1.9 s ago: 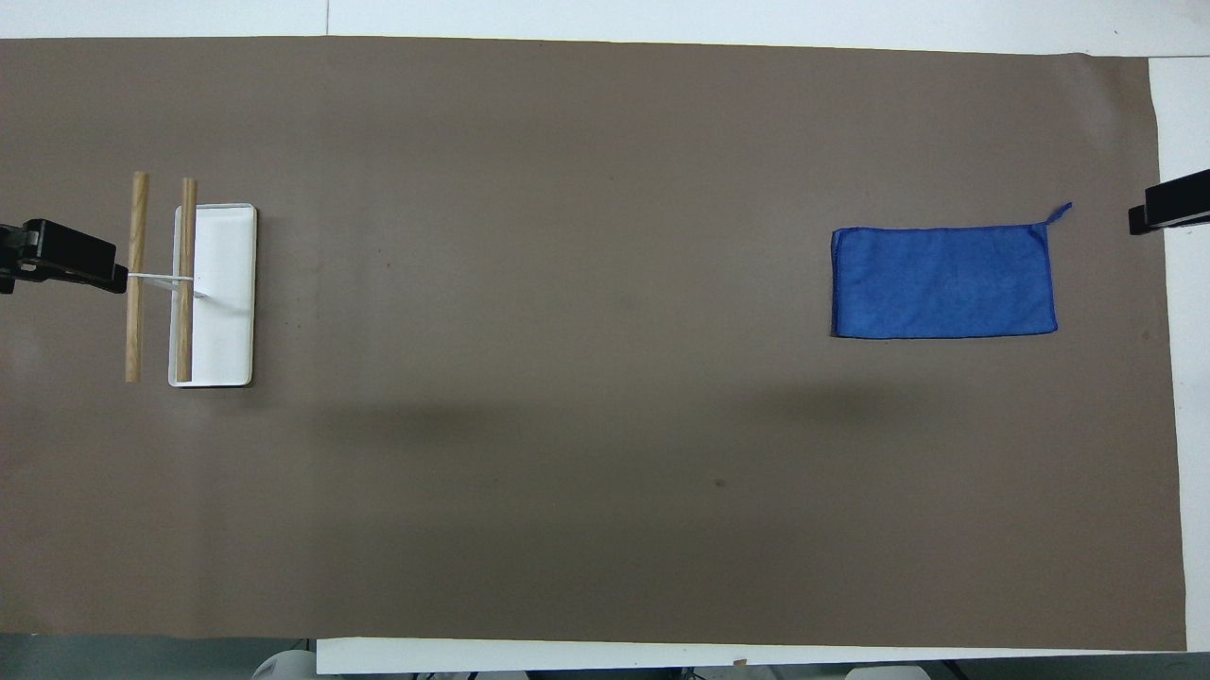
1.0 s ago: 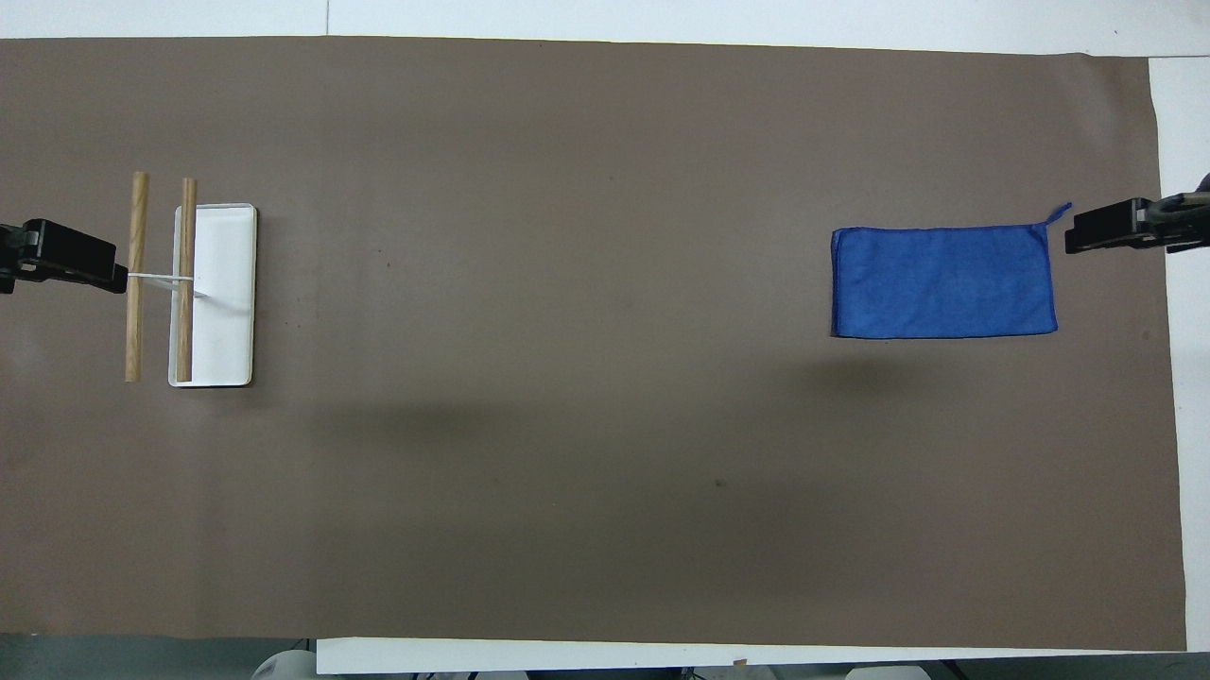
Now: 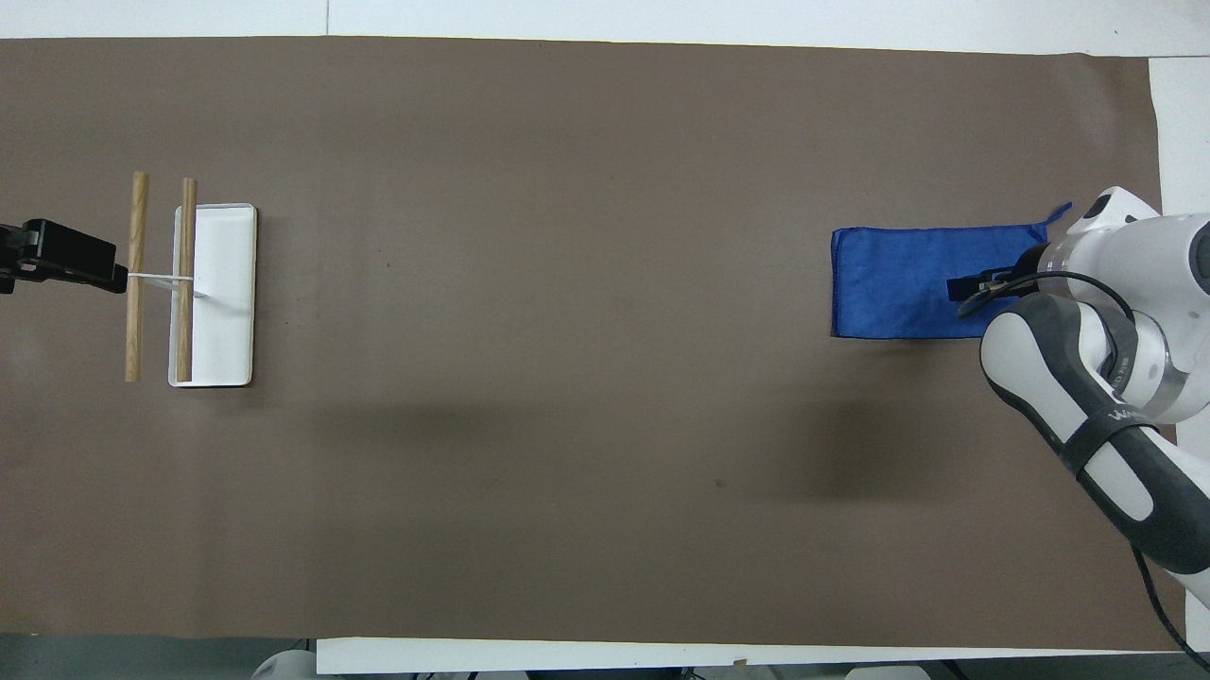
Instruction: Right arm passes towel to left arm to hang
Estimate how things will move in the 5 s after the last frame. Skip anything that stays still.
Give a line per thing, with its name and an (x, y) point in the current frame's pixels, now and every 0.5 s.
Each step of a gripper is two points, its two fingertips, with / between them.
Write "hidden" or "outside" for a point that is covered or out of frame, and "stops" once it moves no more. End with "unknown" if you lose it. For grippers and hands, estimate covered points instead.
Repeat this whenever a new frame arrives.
blue towel: (943, 281) (945, 282) (934, 285) (894, 288) (746, 320) (574, 326) (416, 343) (397, 349) (391, 344) (388, 335) (389, 334)
robot's left gripper: (112, 278)/(7, 278) (112, 278)/(7, 278) (112, 278)/(7, 278) (112, 278)/(7, 279) (127, 271)/(23, 304) (233, 260)/(179, 337) (325, 261)/(315, 348) (341, 274)/(340, 359) (353, 293)/(357, 376) (370, 297)/(377, 356) (363, 295)/(370, 338)
robot's right gripper: (1019, 275)/(953, 287) (1003, 282)/(943, 292) (980, 287)/(954, 291) (939, 289)/(936, 290) (796, 298)/(792, 296) (602, 298)/(599, 294) (446, 314)/(444, 310) (430, 323)/(428, 318) (426, 315)/(424, 310) (421, 304)/(419, 299) (421, 304)/(419, 299)

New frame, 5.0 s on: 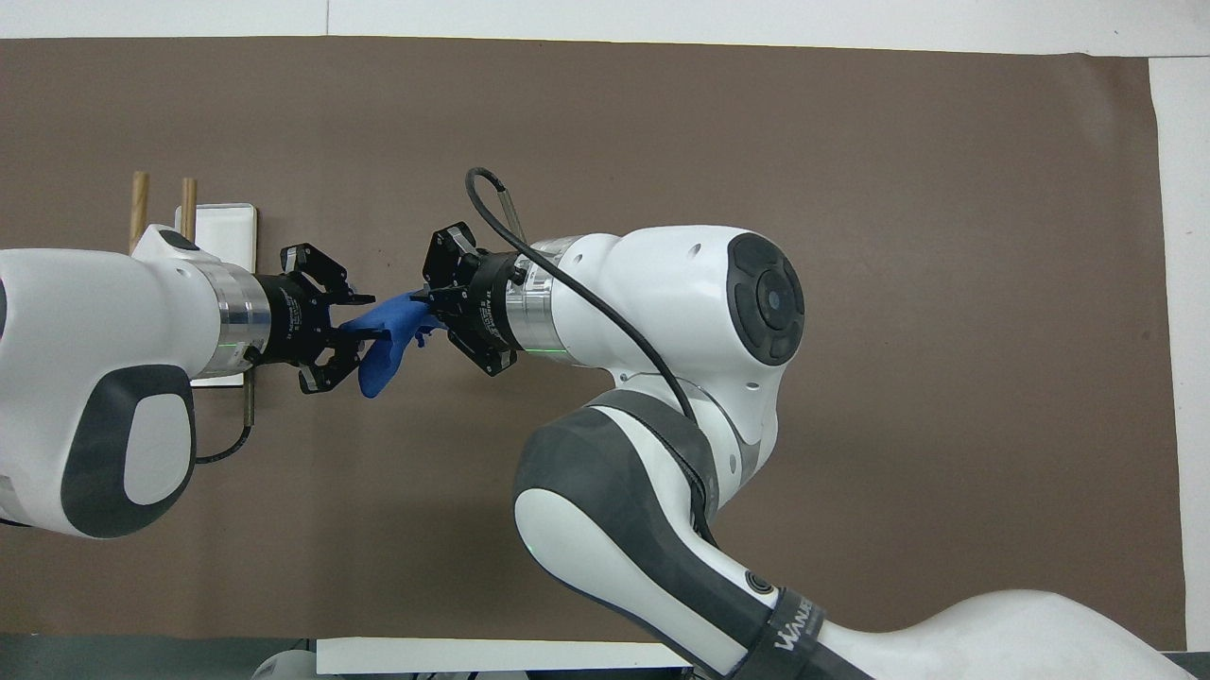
blue towel: (389, 334) (390, 331) (389, 327) (353, 312) (276, 288) (228, 259) (182, 219) (161, 216) (147, 222) (172, 229) (177, 232)
robot's left gripper: (364, 297)/(370, 333) (367, 301)/(368, 303) (367, 299)/(368, 302) (327, 268)/(327, 270) (215, 249)/(215, 251) (157, 204)/(156, 206) (104, 165)/(103, 167) (72, 162)/(71, 164) (46, 178)/(45, 181) (80, 215)/(78, 219) (73, 237)/(70, 246)
robot's right gripper: (421, 304)/(419, 299) (421, 304)/(419, 299) (426, 313)/(416, 291) (561, 286)/(505, 228) (857, 245)/(788, 224) (1087, 255)/(1001, 241) (1116, 241)/(1022, 229) stops

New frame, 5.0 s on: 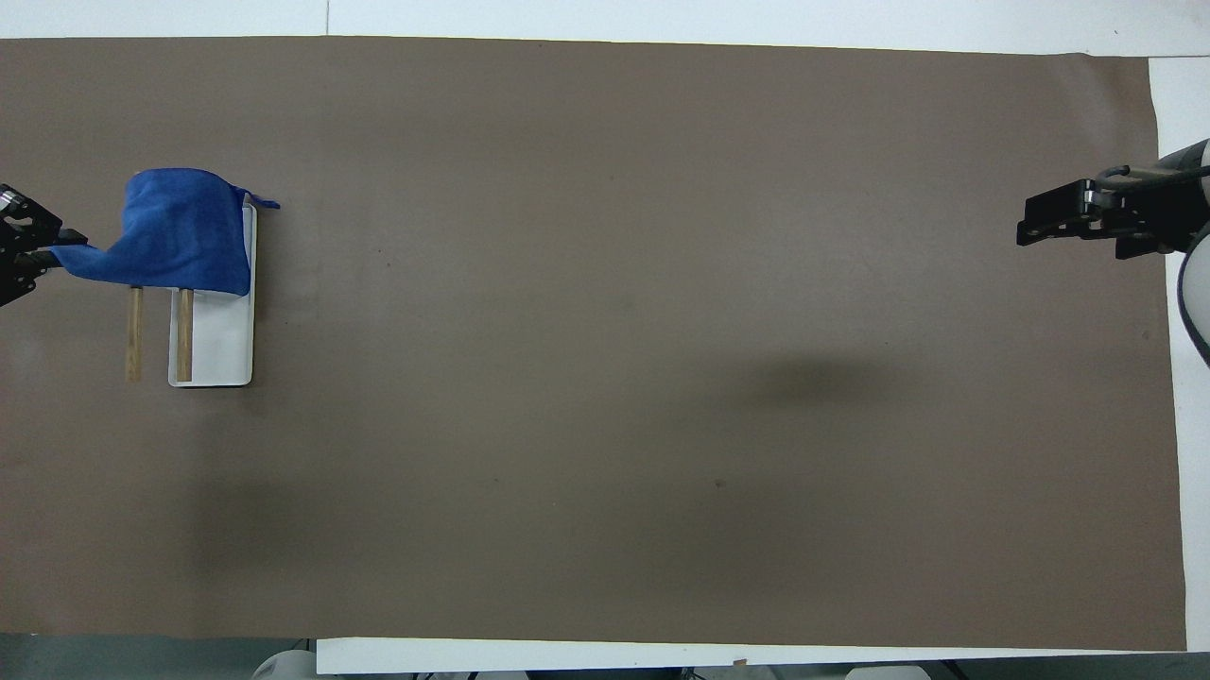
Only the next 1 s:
robot's left gripper: (73, 235)/(67, 250) (8, 186)/outside (61, 192)/outside

